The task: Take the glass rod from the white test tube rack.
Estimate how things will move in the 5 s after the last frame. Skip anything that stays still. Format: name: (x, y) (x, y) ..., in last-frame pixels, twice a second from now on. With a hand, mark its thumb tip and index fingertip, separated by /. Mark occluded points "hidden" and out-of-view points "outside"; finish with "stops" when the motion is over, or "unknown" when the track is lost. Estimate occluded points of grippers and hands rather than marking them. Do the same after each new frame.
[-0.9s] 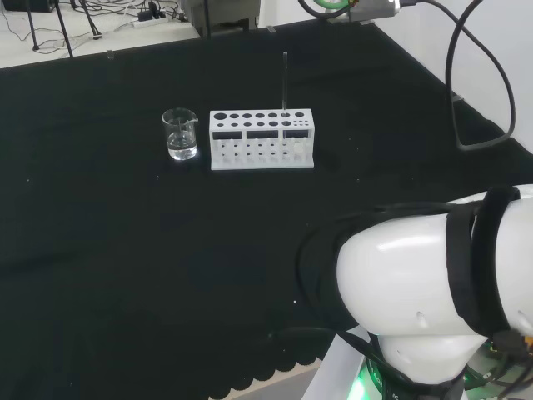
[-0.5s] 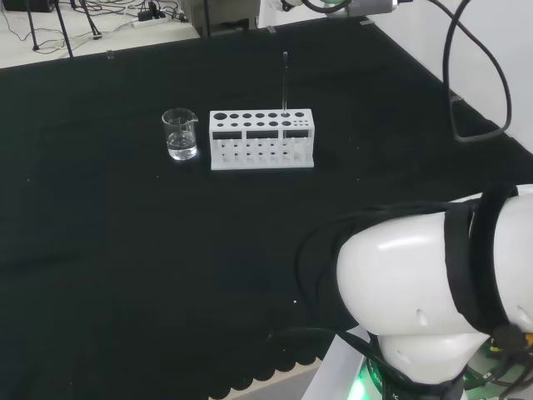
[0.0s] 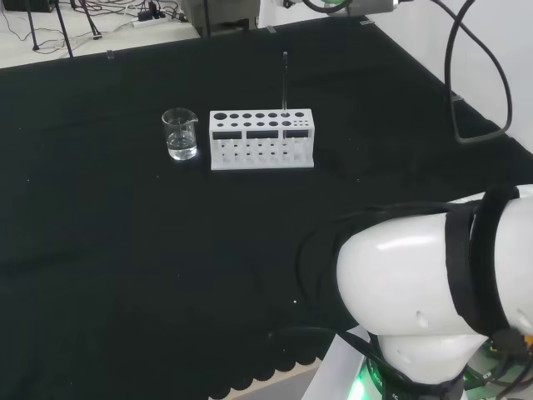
white robot hand: (277, 1)/(282, 0) outside outside (280, 8)/(284, 0) (277, 17)/(282, 0) (275, 30)/(280, 3) (274, 47)/(278, 16) (272, 61)/(276, 30) (274, 69)/(280, 45) (276, 71)/(281, 52) (278, 59)/(282, 43)

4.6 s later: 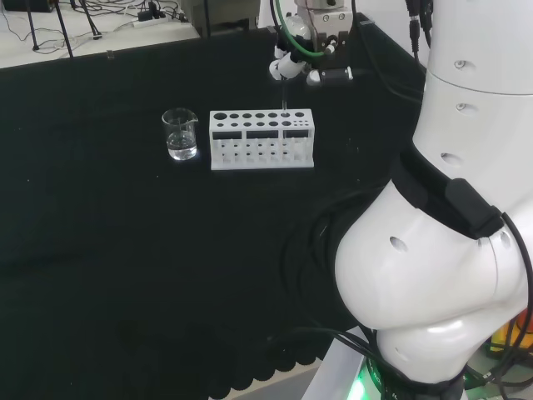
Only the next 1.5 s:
clear glass rod: (285, 104) (286, 92) (287, 80) (287, 68)
white robot hand: (277, 71)/(281, 53) (279, 56)/(283, 40) (281, 42)/(285, 27) (283, 28)/(286, 13)

